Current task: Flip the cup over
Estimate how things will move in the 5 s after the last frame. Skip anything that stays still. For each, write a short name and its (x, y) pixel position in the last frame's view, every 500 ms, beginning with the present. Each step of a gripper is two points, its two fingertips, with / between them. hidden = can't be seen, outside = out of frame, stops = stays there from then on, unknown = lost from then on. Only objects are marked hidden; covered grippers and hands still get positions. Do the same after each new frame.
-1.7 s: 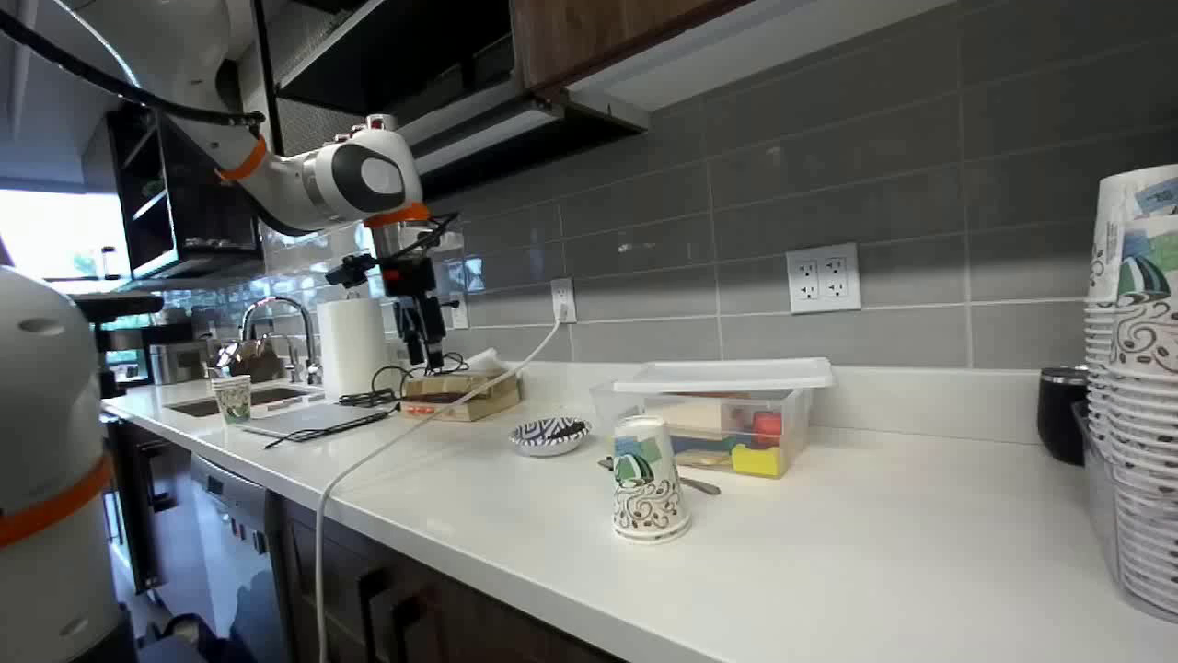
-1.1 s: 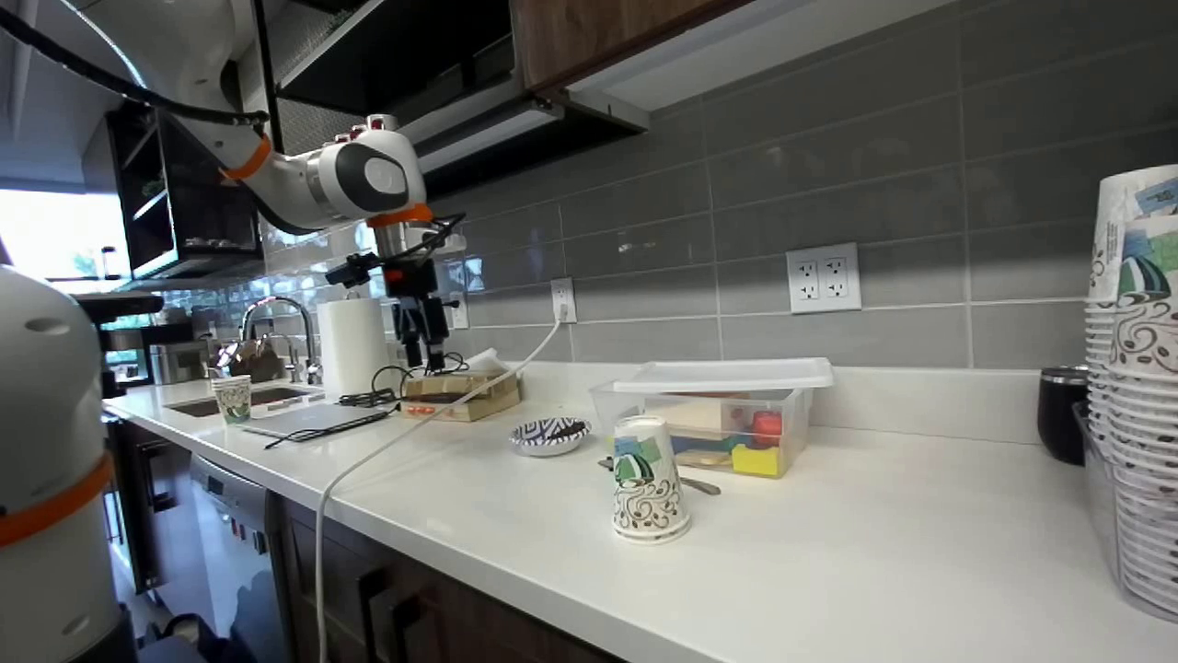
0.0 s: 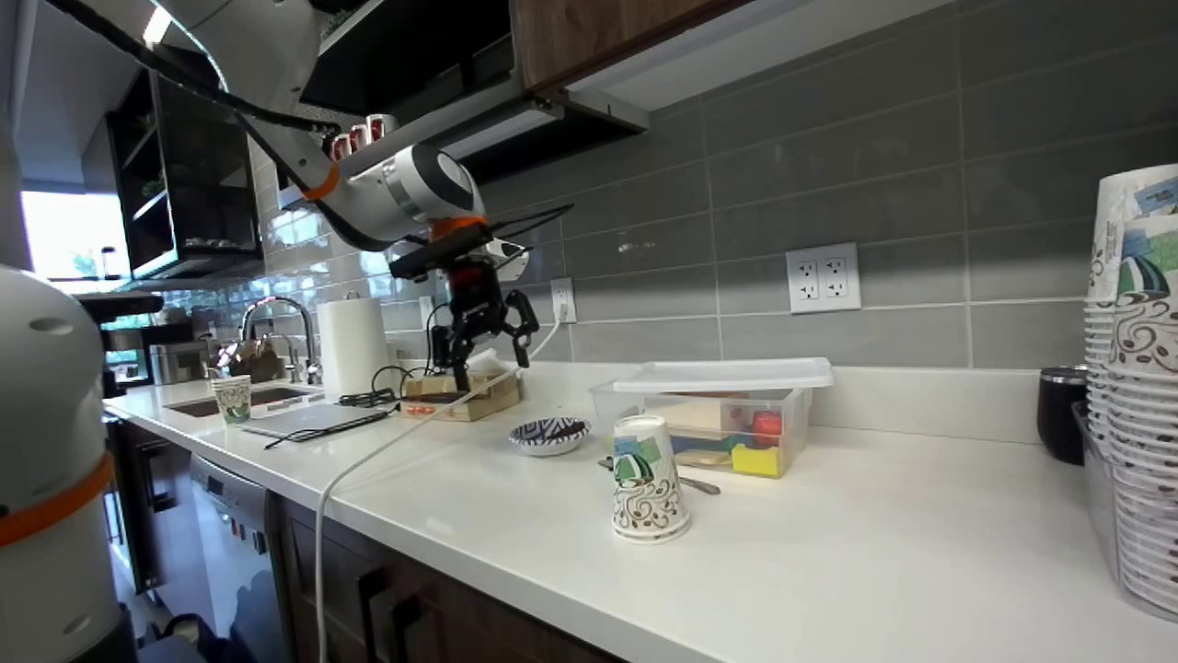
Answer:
gripper: (526, 365)/(470, 389) (563, 383)/(505, 415) (575, 421)/(518, 453) (592, 459)/(532, 490) (618, 472)/(559, 502) (655, 467)/(597, 499) (672, 463)/(614, 497) (671, 480)/(610, 517) (676, 490)/(612, 530) (678, 501)/(626, 534) (671, 509)/(642, 528)

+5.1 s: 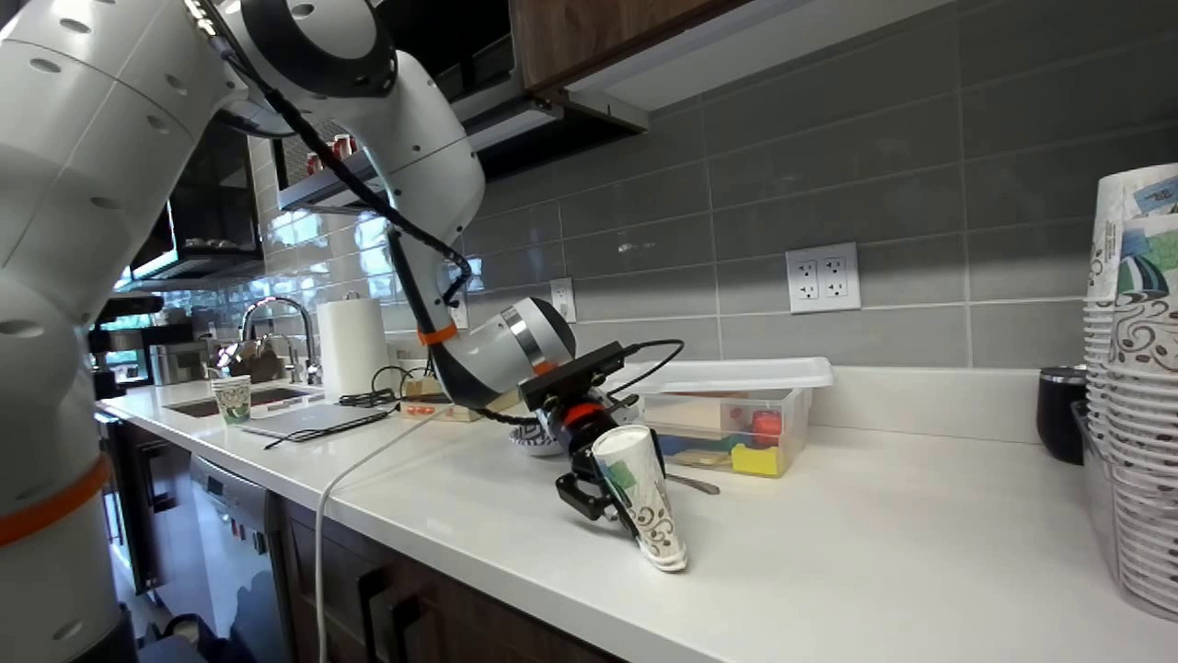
patterned paper cup: (639, 495) (638, 485) (654, 474) (667, 465) (676, 456) (694, 438) (712, 419) (727, 409) (738, 414) (747, 423) (756, 436)
gripper: (666, 510)/(640, 526) (663, 501)/(645, 511) (683, 483)/(671, 491) (699, 465)/(688, 473) (709, 453)/(699, 461) (717, 430)/(708, 437) (740, 392)/(732, 399) (753, 395)/(748, 401) (760, 393)/(756, 397) (761, 407)/(758, 409) (766, 410)/(762, 411)

